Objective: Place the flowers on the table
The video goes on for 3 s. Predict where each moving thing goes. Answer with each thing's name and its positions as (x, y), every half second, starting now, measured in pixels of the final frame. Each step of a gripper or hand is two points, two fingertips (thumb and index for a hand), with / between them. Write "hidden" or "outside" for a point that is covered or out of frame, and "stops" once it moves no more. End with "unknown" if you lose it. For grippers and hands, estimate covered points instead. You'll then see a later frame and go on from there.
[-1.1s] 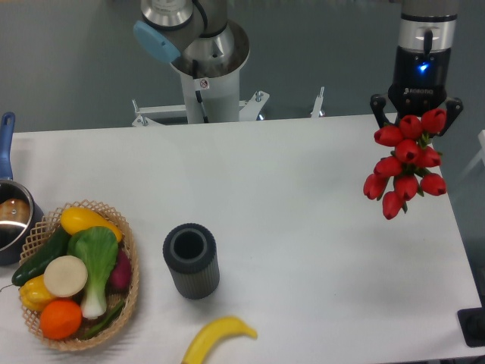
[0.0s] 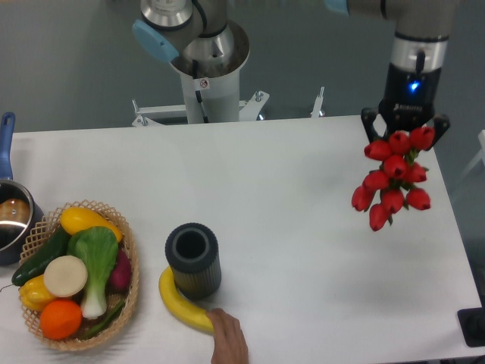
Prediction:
red tulip bouquet: (394, 174) (374, 207) (350, 243) (332, 265) (330, 275) (336, 281) (336, 281)
yellow banana: (183, 306) (193, 291) (188, 300) stops
dark ribbed cylindrical vase: (193, 260) (209, 250) (214, 253) stops
human hand: (210, 314)/(220, 309) (217, 301)/(227, 299) (200, 322)/(216, 315) (194, 332)/(209, 326) outside outside outside
gripper: (405, 168)/(383, 165) (385, 199)/(365, 195) (365, 231)/(347, 226) (346, 254)/(329, 248) (352, 261)/(319, 248) (390, 235)/(344, 224) (429, 180)/(378, 174)

